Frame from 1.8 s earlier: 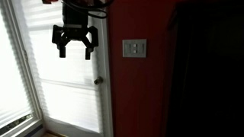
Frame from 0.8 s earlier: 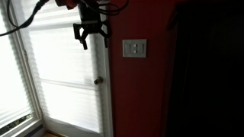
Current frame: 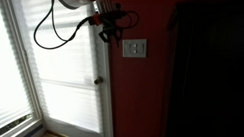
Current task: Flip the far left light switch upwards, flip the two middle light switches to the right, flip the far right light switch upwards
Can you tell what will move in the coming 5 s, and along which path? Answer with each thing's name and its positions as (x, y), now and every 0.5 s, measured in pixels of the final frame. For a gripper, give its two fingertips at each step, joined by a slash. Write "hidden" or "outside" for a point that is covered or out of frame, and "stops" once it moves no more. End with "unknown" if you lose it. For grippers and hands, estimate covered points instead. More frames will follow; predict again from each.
gripper: (119, 47)/(112, 48) (122, 47)/(122, 47) (129, 48)/(128, 48) (127, 47)/(127, 47) (128, 47)/(128, 47) (127, 50)/(127, 50) (129, 47)/(129, 47) (133, 45)/(133, 45) (134, 47)/(134, 47) stops

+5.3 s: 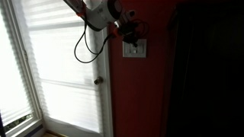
gripper: (136, 47)/(136, 47) (137, 50)/(136, 51) (134, 54)/(134, 54) (133, 53)/(133, 53) (134, 53)/(134, 53) (134, 53)/(134, 54) (136, 53)/(136, 53) (135, 55)/(135, 55) (135, 52)/(135, 52) (139, 45)/(139, 45) (140, 46)/(140, 46)

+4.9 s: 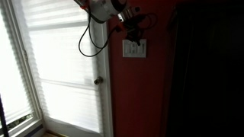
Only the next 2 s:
gripper: (140, 45)/(140, 45) (141, 47)/(140, 47) (136, 51)/(136, 51) (127, 46)/(123, 46) (128, 21)/(118, 24)

